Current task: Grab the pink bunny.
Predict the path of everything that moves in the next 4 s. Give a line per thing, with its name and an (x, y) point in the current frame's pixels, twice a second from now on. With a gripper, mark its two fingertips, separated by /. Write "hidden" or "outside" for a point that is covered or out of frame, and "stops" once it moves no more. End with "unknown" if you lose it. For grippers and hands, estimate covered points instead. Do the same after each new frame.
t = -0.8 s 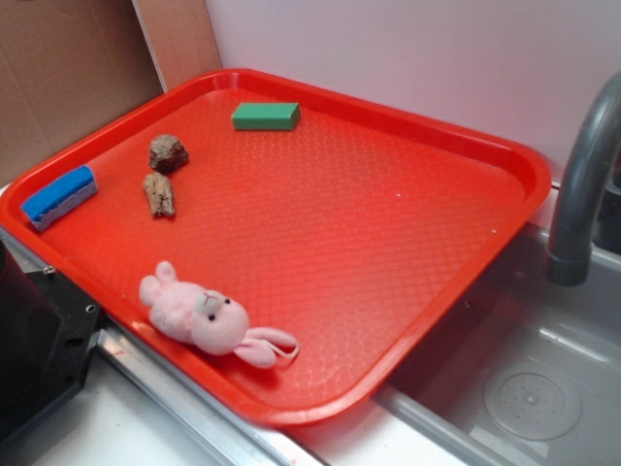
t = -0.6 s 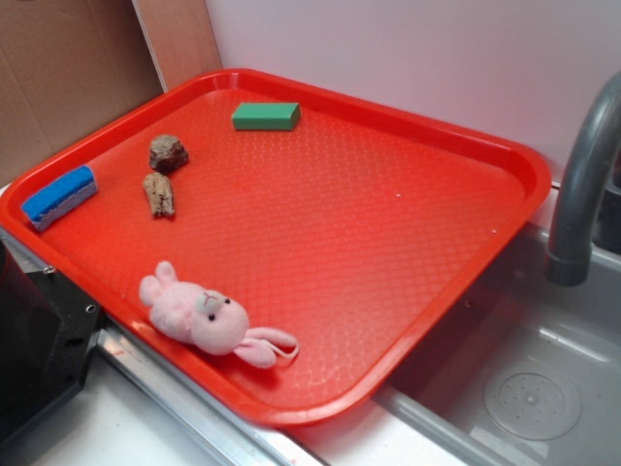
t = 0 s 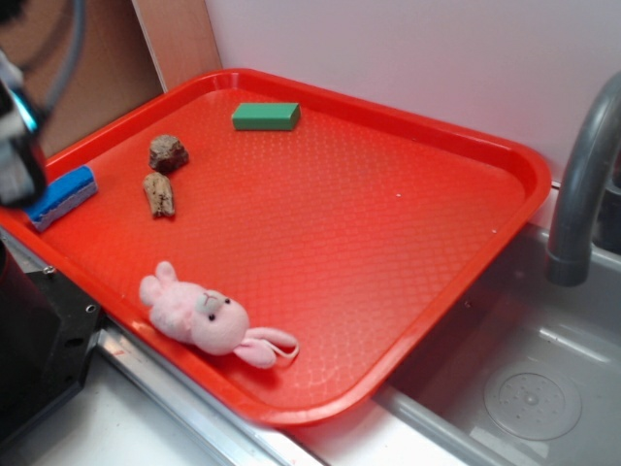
pink plush bunny: (209, 317) (209, 317) (209, 317) (209, 317) (207, 322) (214, 306) (198, 288) (112, 180) (61, 116)
robot's right gripper: (39, 144)/(39, 182) (71, 178)/(58, 226) (173, 249)/(138, 303) (233, 295)/(174, 361) (260, 306)/(209, 370) (277, 295)/(236, 357) (253, 311)/(242, 353) (171, 214)/(178, 239) (130, 64)/(147, 76)

